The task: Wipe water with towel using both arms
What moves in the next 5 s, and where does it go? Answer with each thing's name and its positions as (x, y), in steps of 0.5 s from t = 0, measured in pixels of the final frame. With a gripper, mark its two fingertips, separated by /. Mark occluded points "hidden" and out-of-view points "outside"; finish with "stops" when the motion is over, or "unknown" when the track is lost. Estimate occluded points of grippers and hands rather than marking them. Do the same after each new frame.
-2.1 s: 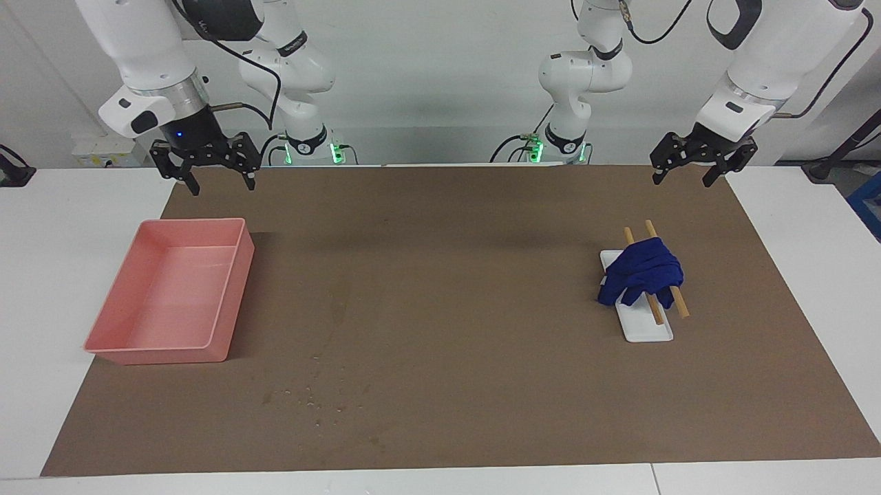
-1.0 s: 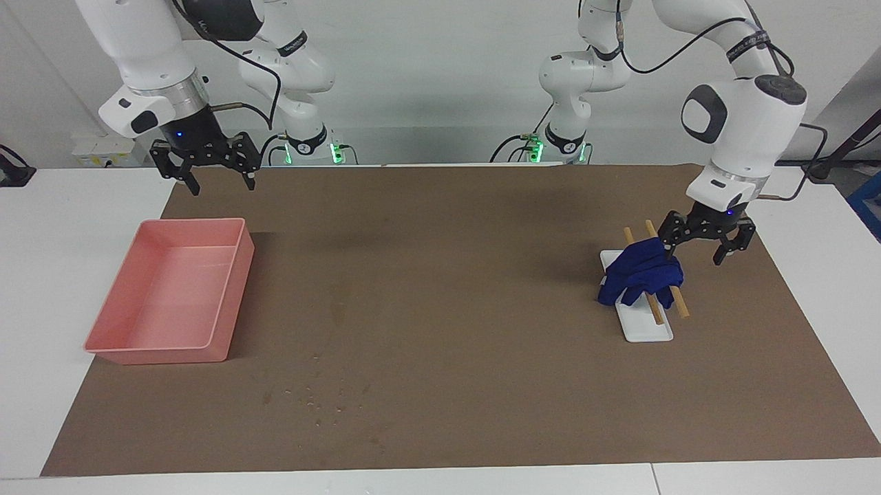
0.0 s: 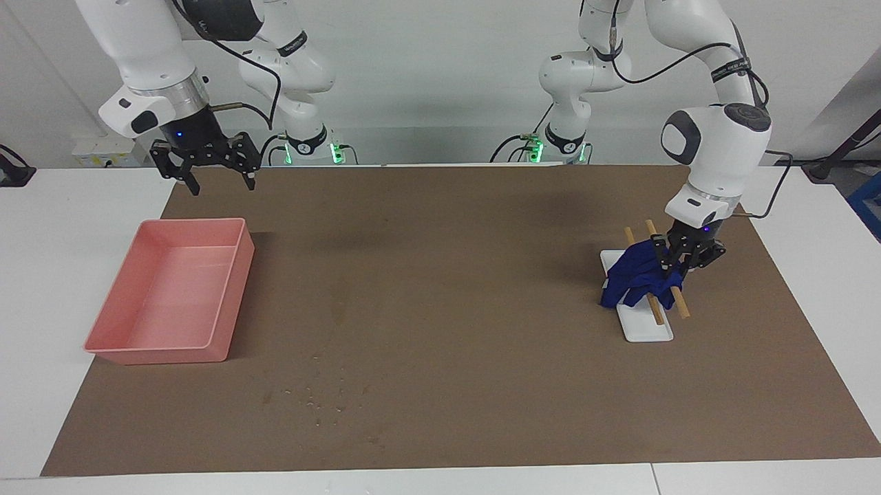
dark blue towel: (643, 274) (645, 274) (607, 265) (547, 254) (499, 252) (440, 247) (423, 235) (410, 224) (414, 224) (410, 219) (372, 220)
robot's left gripper: (665, 277)/(679, 278) (671, 275)/(677, 276) (640, 255)/(643, 253) (568, 243)/(566, 238) (510, 238)/(508, 233) (465, 229)/(462, 224) (422, 210)/(419, 205) (422, 197)/(419, 192) (421, 196)/(418, 191) (429, 202)/(420, 187) (485, 228)/(483, 211)
robot's right gripper: (199, 191)/(250, 186) (199, 191)/(250, 186) (199, 190)/(250, 186) (235, 190)/(280, 188) (325, 204)/(341, 213) (387, 207)/(390, 226) (406, 210)/(410, 228) (406, 213)/(410, 230) (412, 221)/(414, 225) (412, 216)/(416, 219) (362, 218)/(371, 218)

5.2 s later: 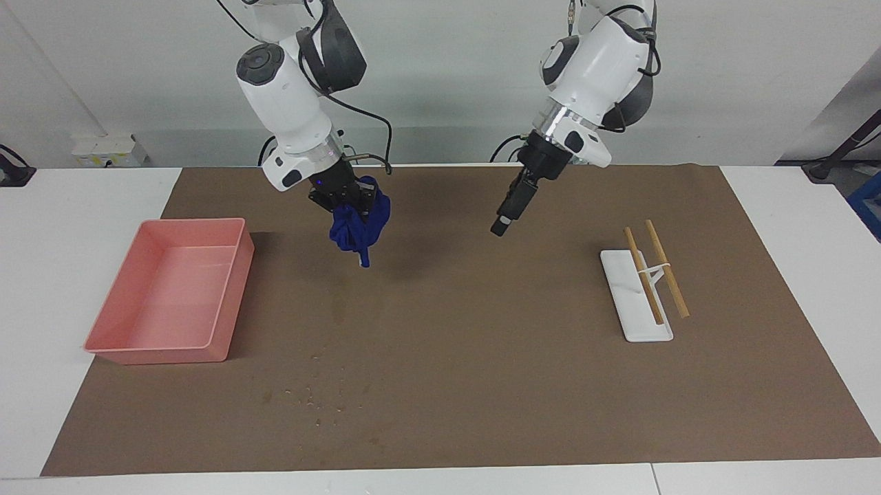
dark blue towel: (359, 220) (344, 239) (343, 265) (338, 282) (338, 312) (338, 334) (333, 347) (266, 296) (182, 260) (171, 268) (193, 289)
robot's left gripper: (506, 235)/(515, 220) (568, 228)/(605, 220) (645, 204)/(690, 207) (668, 174)/(715, 179) (665, 170)/(713, 176) (661, 169)/(710, 175) (658, 179)/(707, 183) stops
robot's right gripper: (351, 222)/(361, 221) (338, 241)/(346, 240) (337, 266)/(345, 265) (329, 285)/(338, 283) (330, 316)/(339, 314) (330, 338)/(339, 335) (319, 352)/(328, 349) (251, 298)/(262, 294) (154, 250)/(167, 246) (155, 268)/(168, 264) (136, 263)/(183, 246)

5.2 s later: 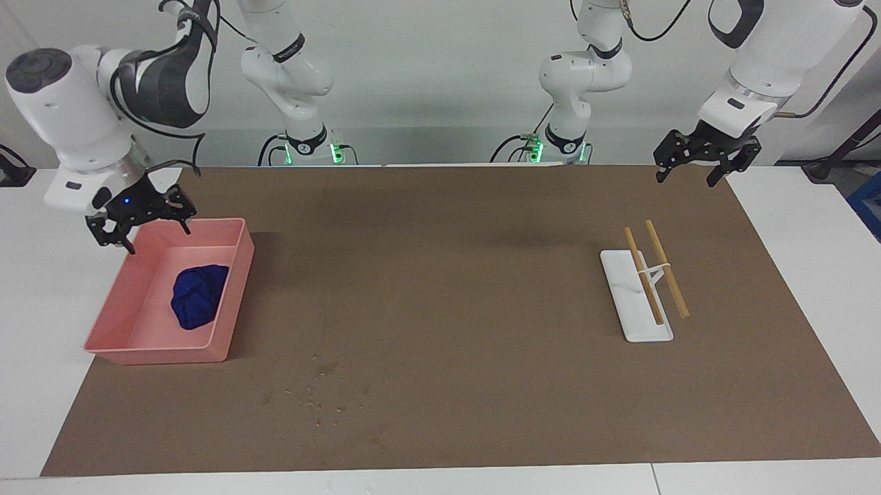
robot's right gripper: (134, 249)/(185, 231) (177, 201)/(230, 185) (202, 181)/(253, 169) (214, 171)/(265, 160) (234, 168)/(283, 154) (247, 163)/(296, 148) (235, 171)/(286, 158) (216, 190)/(268, 177) (222, 188)/(274, 175) (219, 189)/(271, 177) (204, 189)/(257, 179)

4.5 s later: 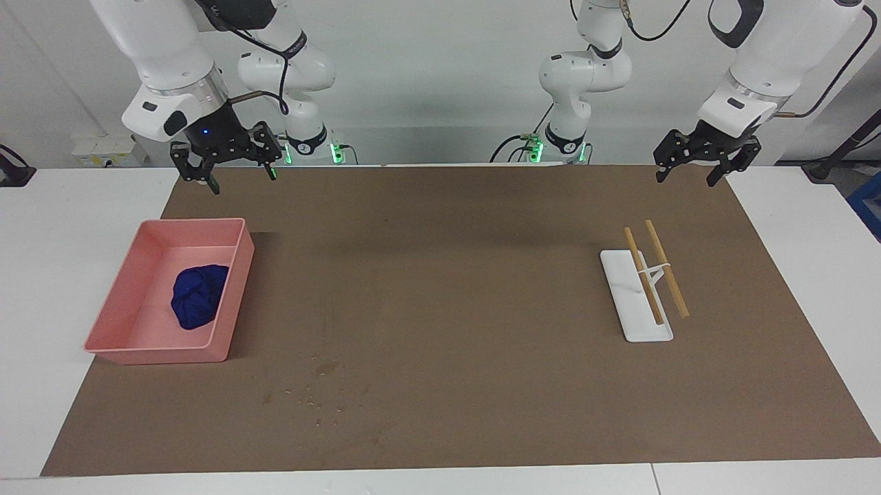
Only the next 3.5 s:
robot's right gripper: (219, 189)/(271, 177) (203, 189)/(256, 179) (193, 189)/(247, 180) stops

